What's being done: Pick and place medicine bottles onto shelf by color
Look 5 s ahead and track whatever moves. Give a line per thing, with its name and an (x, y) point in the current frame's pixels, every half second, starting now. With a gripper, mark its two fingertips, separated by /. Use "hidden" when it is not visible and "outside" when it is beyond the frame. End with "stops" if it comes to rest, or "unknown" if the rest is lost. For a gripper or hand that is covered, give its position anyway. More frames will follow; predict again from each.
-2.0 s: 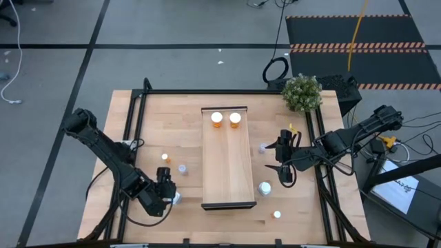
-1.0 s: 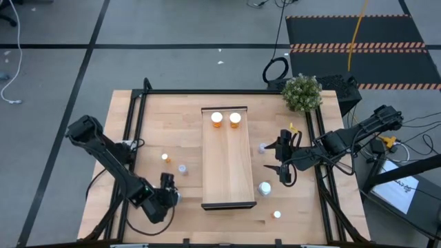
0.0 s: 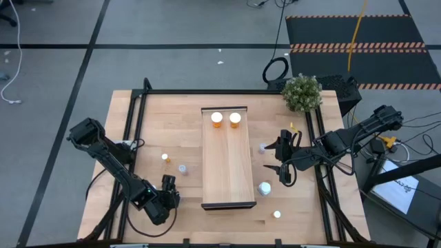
white medicine bottle: (176, 198) (176, 199) (182, 199) (188, 186) (195, 167) (202, 147) (210, 134) (217, 133) stops
robot's left gripper: (178, 193)/(175, 205) (179, 196)/(177, 208) (182, 197)/(180, 210) (192, 178)/(192, 193) (203, 152)/(205, 166) (207, 136)/(210, 150) (212, 121)/(215, 134) (217, 125)/(221, 137) (217, 129)/(221, 141) stops

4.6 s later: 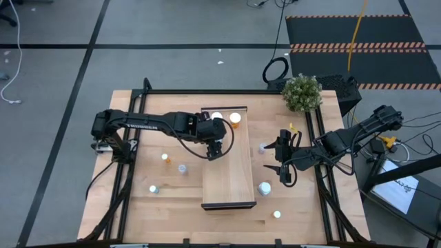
robot's left gripper: (217, 131)/(221, 143) (218, 131)/(222, 142) (218, 131)/(222, 143) (218, 131)/(222, 142) (217, 127)/(223, 142) (209, 121)/(215, 138) (197, 135)/(203, 153) stops
robot's right gripper: (263, 165)/(264, 148) (263, 165)/(264, 148) (263, 165)/(264, 149) (263, 165)/(264, 148) (263, 165)/(264, 148) (264, 166)/(265, 150) (270, 182)/(269, 166) (271, 191)/(268, 175) (267, 195)/(263, 180) (268, 196)/(263, 182) (267, 196)/(261, 183)

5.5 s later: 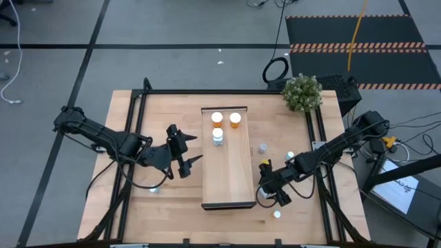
white medicine bottle: (265, 191) (265, 190) (267, 188) (271, 182) (273, 168) (265, 151) (249, 141) (240, 137) (236, 138) stops
robot's right gripper: (266, 198)/(259, 184) (266, 197)/(259, 185) (265, 197)/(260, 186) (269, 190)/(267, 179) (270, 174)/(271, 163) (261, 157)/(262, 145) (245, 147)/(246, 135) (237, 143)/(238, 131) (231, 146)/(232, 134) (231, 141)/(232, 129) (232, 142)/(233, 130)

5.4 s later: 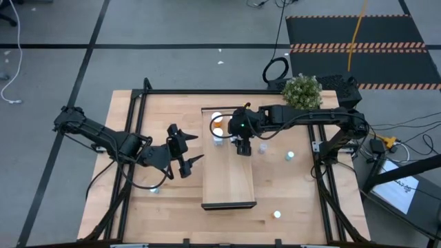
robot's left gripper: (198, 137)/(204, 155) (198, 137)/(204, 155) (198, 137)/(204, 155) (198, 137)/(204, 155) (198, 138)/(204, 156) (193, 152)/(196, 170) (184, 161)/(188, 178) (180, 164)/(185, 175) (180, 162)/(186, 172) (181, 164)/(185, 172) (181, 167)/(184, 174)
robot's right gripper: (232, 142)/(233, 130) (232, 143)/(233, 129) (233, 142)/(233, 127) (231, 142)/(231, 127) (230, 143)/(230, 127) (242, 159)/(242, 141) (255, 184)/(254, 165) (261, 188)/(259, 170) (268, 181)/(267, 164) stops

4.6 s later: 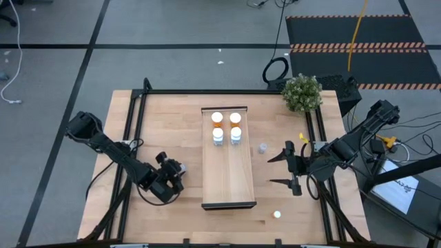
small lavender bottle: (182, 169) (180, 169) (179, 169) (177, 169) (177, 167) (177, 165) (177, 165) (177, 165) (178, 165) (184, 162) (192, 159)
robot's left gripper: (181, 165)/(185, 172) (180, 167)/(182, 175) (175, 164)/(180, 176) (173, 169)/(179, 177) (171, 164)/(174, 168) (172, 168)/(175, 172) (173, 161)/(181, 170) (176, 159)/(181, 166) (178, 161)/(182, 167) (179, 159)/(181, 165) (187, 151)/(187, 160)

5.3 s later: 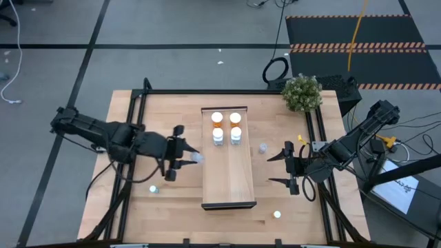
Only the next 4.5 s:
small lavender bottle: (196, 158) (205, 157) (213, 156) (219, 156) stops
robot's left gripper: (199, 153)/(198, 162) (218, 147)/(217, 156) (221, 150)/(220, 158) (221, 153)/(220, 161) (221, 151)/(219, 159) (222, 152)/(220, 159) (223, 150)/(219, 160) (224, 148)/(221, 158) (218, 143)/(217, 154) (214, 144)/(214, 155)
robot's right gripper: (269, 178)/(267, 161) (269, 178)/(268, 161) (269, 178)/(268, 161) (269, 178)/(268, 161) (269, 178)/(268, 161) (269, 178)/(268, 161) (269, 178)/(268, 161) (269, 178)/(268, 161) (267, 170)/(269, 154) (265, 157)/(267, 145)

